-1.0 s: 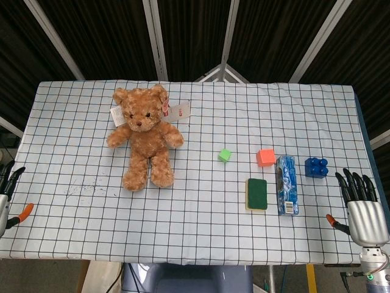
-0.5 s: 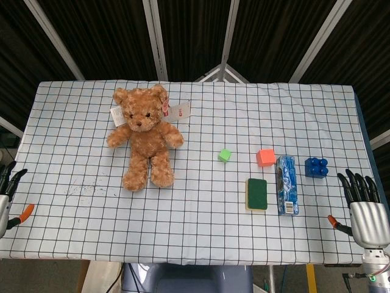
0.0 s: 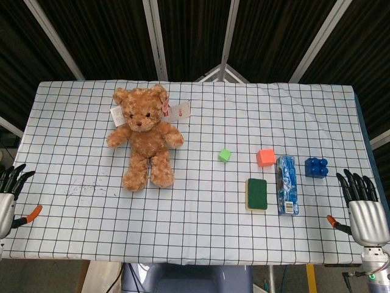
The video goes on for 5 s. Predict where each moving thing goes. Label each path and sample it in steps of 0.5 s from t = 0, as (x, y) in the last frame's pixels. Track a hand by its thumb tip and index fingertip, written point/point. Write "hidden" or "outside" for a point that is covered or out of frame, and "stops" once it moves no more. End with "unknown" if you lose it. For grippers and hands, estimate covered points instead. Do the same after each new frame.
left robot hand: (41, 206)/(35, 172) (81, 190)/(73, 160) (102, 167)/(91, 144) (109, 157)/(99, 138) (116, 153)/(107, 136) (120, 149)/(109, 135) (120, 145)/(111, 133) stops
right robot hand: (328, 216)/(337, 173) (325, 216)/(333, 173) (326, 215)/(334, 173) (324, 215)/(331, 173) (323, 216)/(330, 173) (323, 215)/(329, 173) (322, 215)/(328, 173) (321, 216)/(327, 174) stops

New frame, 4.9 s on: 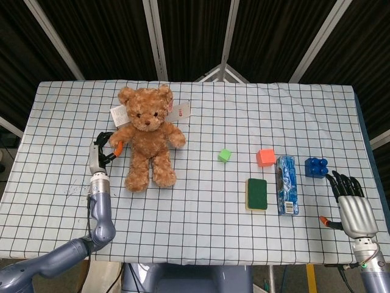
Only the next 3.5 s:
left robot hand: (121, 142)/(113, 133) (117, 146)/(109, 137) (119, 143)/(111, 135) (115, 145)/(107, 136) (114, 145)/(106, 136) (117, 151)/(99, 127) (90, 166)/(71, 136) (47, 184)/(36, 157)
right robot hand: (321, 217)/(326, 175) (319, 218)/(324, 176) (319, 218)/(324, 176) (318, 218)/(322, 176) (318, 219)/(322, 177) (318, 219)/(322, 177) (317, 220)/(320, 178) (315, 222)/(318, 178)

